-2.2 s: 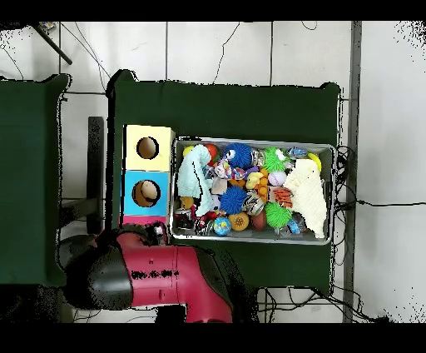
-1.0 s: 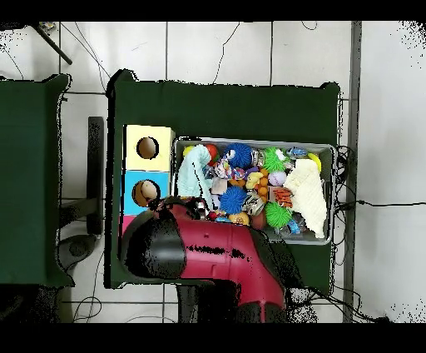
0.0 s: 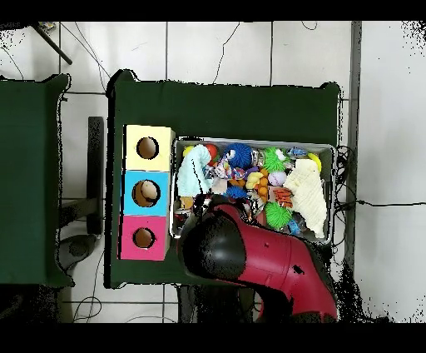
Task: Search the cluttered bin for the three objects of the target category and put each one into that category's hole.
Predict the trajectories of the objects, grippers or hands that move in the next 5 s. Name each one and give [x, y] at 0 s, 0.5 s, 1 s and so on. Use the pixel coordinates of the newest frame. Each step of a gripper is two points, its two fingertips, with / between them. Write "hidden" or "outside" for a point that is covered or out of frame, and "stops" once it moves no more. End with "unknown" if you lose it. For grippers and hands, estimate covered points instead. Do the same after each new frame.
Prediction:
gripper: [219, 194]/[236, 195] [229, 200]/[245, 202] [236, 204]/[251, 205] [230, 206]/[245, 207] [228, 199]/[243, 200] [225, 195]/[240, 195] [221, 192]/[236, 192] [216, 195]/[231, 195] [218, 189]/[232, 188] [221, 173]/[237, 172] [223, 168]/[238, 168]

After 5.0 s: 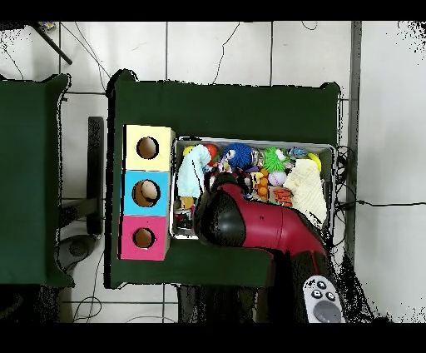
gripper: [223, 168]/[238, 168] [221, 174]/[234, 174] [217, 181]/[230, 180] [216, 177]/[229, 177] [219, 171]/[231, 171] [220, 171]/[232, 171] [221, 170]/[233, 170] [227, 170]/[227, 170] [227, 169]/[227, 169] [227, 171]/[227, 171] [225, 175]/[225, 175]

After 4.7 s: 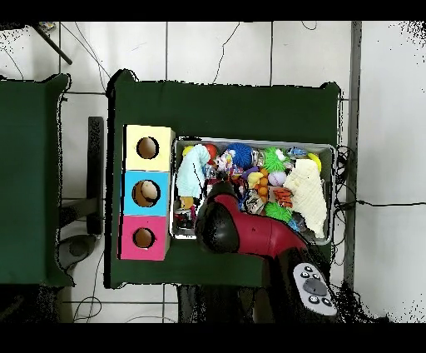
gripper: [226, 173]/[226, 173] [226, 176]/[226, 176] [218, 179]/[231, 179] [218, 177]/[231, 177] [220, 178]/[233, 178] [226, 175]/[238, 176] [230, 173]/[242, 174] [228, 173]/[240, 175] [226, 170]/[239, 171] [228, 166]/[241, 168] [229, 165]/[242, 166]

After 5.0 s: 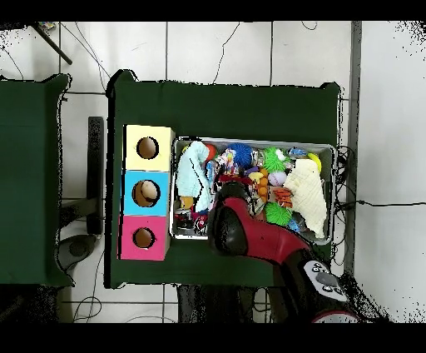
gripper: [229, 165]/[242, 166] [234, 165]/[248, 167] [239, 166]/[252, 167] [234, 170]/[246, 172] [228, 171]/[241, 173] [228, 166]/[241, 168] [232, 166]/[245, 167] [228, 167]/[241, 169] [220, 168]/[232, 170] stops

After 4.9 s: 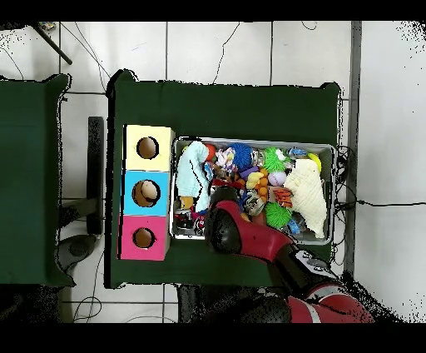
multicolored patterned cloth: [226, 159] [230, 160] [232, 161] [232, 160] [234, 158] [235, 157] [233, 158] [218, 165] [209, 171] [205, 176] [194, 183]
gripper: [221, 171]/[233, 172] [232, 172]/[240, 173] [237, 172]/[237, 172] [236, 172]/[236, 172] [234, 172]/[234, 172] [238, 171]/[238, 171] [231, 175]/[231, 175] [214, 182]/[214, 182] [206, 185]/[206, 185] [202, 191]/[202, 191] [189, 200]/[189, 200]

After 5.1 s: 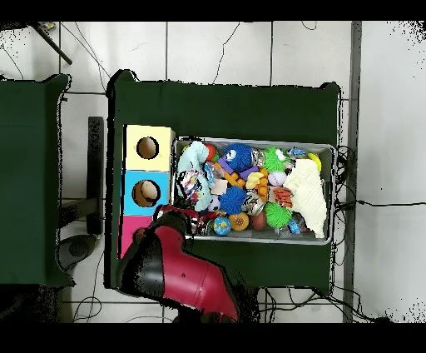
multicolored patterned cloth: [191, 184] [186, 180] [180, 178] [173, 177] [168, 175] [161, 174] [157, 169] [156, 162] [164, 163] [166, 164] [162, 161]
gripper: [189, 200]/[189, 200] [184, 196]/[184, 196] [179, 192]/[179, 192] [168, 192]/[168, 192] [164, 189]/[164, 189] [155, 189]/[155, 189] [151, 182]/[151, 182] [151, 176]/[151, 176] [158, 176]/[158, 176] [160, 178]/[160, 178] [156, 175]/[156, 175]

